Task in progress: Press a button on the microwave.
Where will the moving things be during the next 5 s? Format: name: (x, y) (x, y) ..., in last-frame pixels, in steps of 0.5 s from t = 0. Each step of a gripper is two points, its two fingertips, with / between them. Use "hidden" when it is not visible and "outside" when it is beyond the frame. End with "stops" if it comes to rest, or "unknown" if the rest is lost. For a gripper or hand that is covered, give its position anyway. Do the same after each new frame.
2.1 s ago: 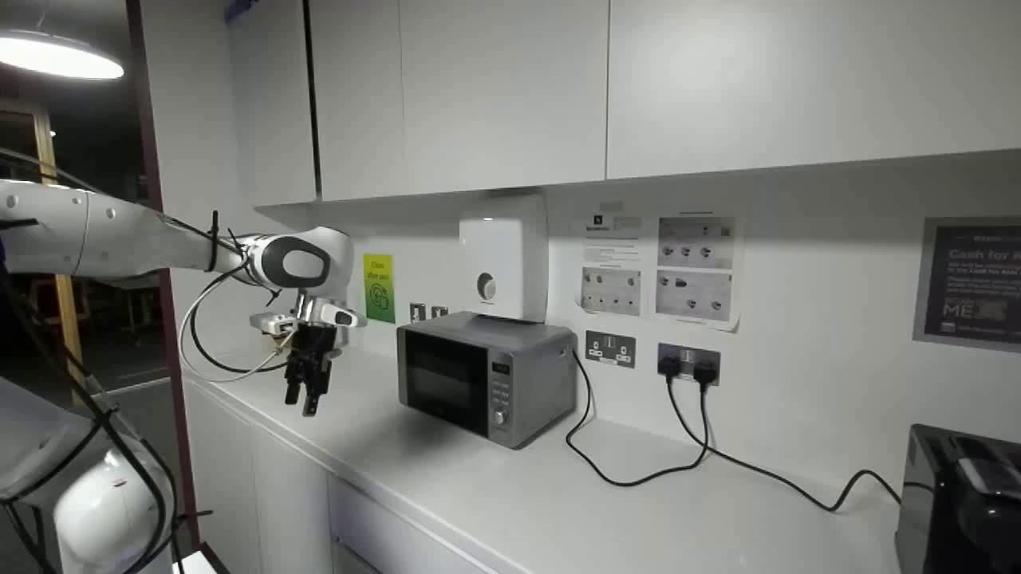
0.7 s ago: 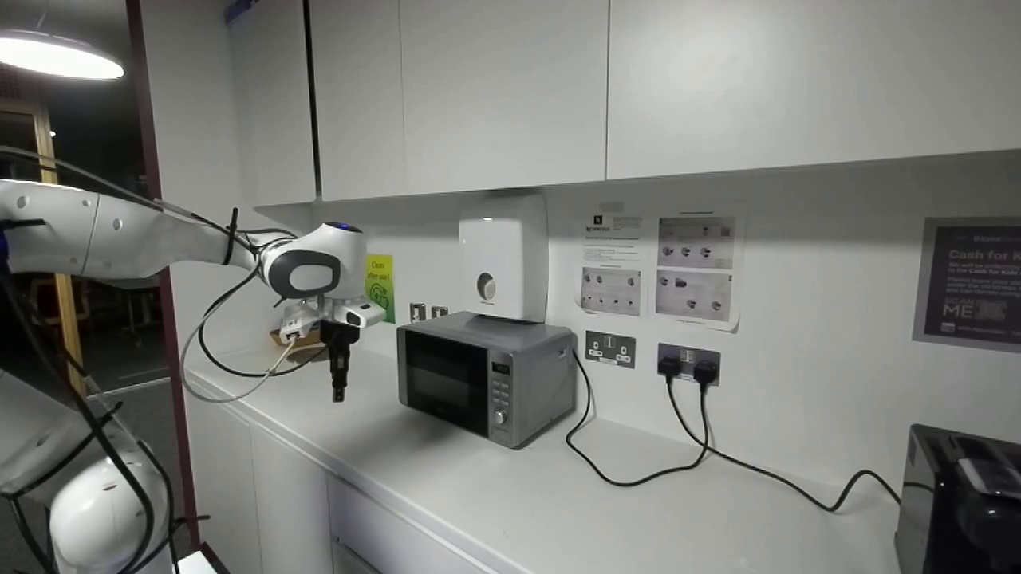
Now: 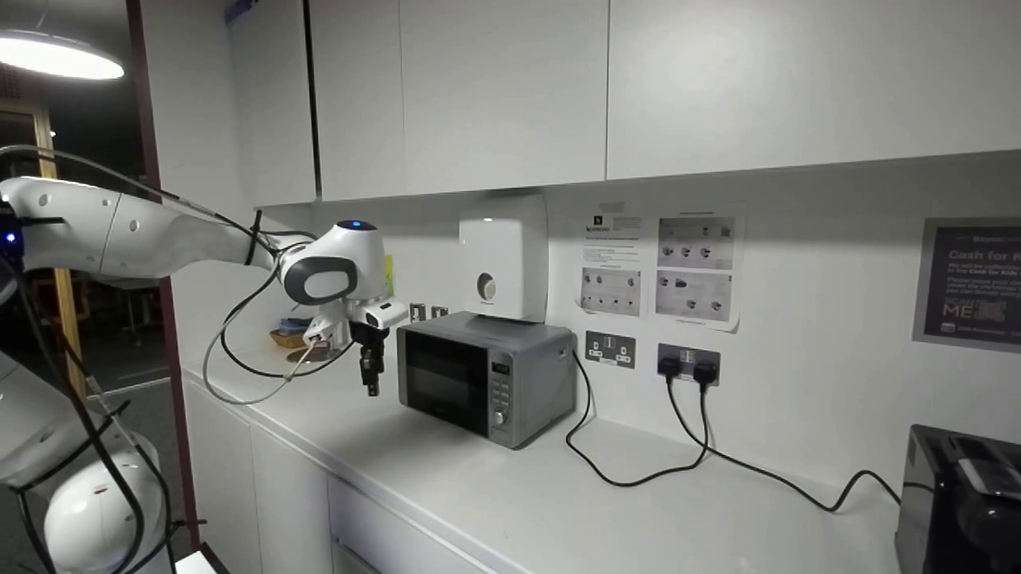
gripper: (376, 395)/(380, 373) (402, 385)/(405, 376) (424, 377)/(424, 377) (441, 377)/(442, 376) (463, 379)/(463, 379) (474, 382)/(474, 382) (473, 383)/(474, 383) (481, 383)/(481, 383) (490, 385)/(490, 385) stops

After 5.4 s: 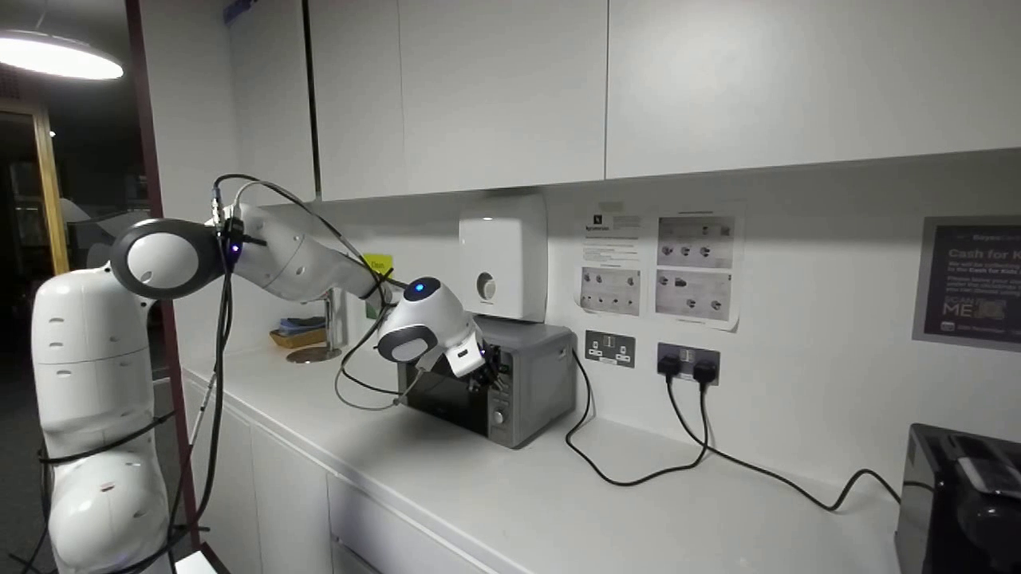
gripper: (501, 388)/(501, 388) (503, 389)/(503, 389) (502, 388)/(502, 388) (502, 388)/(502, 388) (502, 388)/(502, 388) (505, 389)/(505, 388) (505, 390)/(506, 390) (484, 398)/(484, 398) (456, 388)/(456, 388) (433, 378)/(433, 378) (417, 371)/(417, 371)

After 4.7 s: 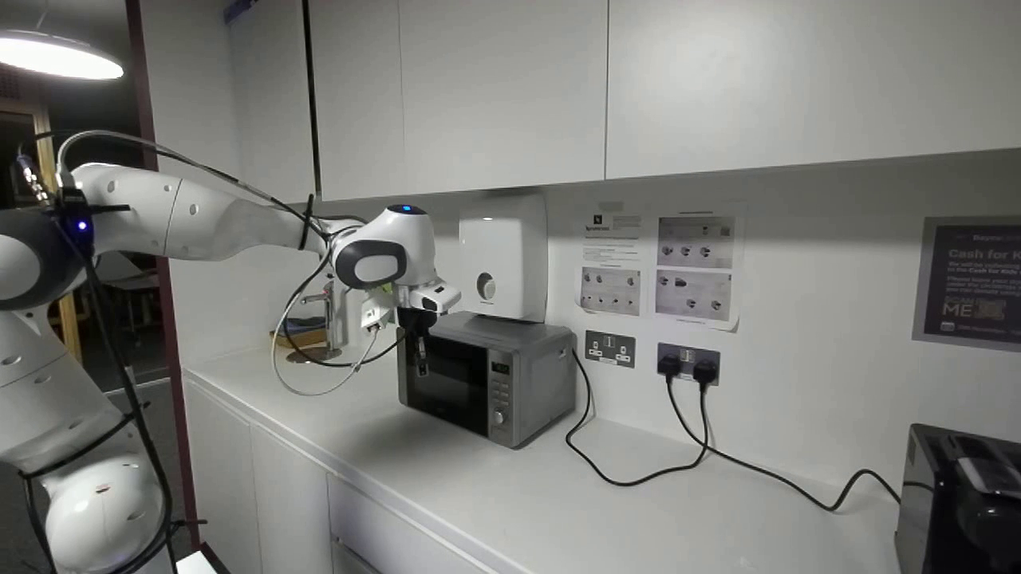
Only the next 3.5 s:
gripper: (425, 376)/(425, 376) (414, 371)/(414, 370) (412, 371)/(412, 371) (413, 371)/(413, 370) (413, 371)/(412, 371) (415, 375)/(409, 369) (420, 378)/(404, 360) (422, 378)/(402, 356)

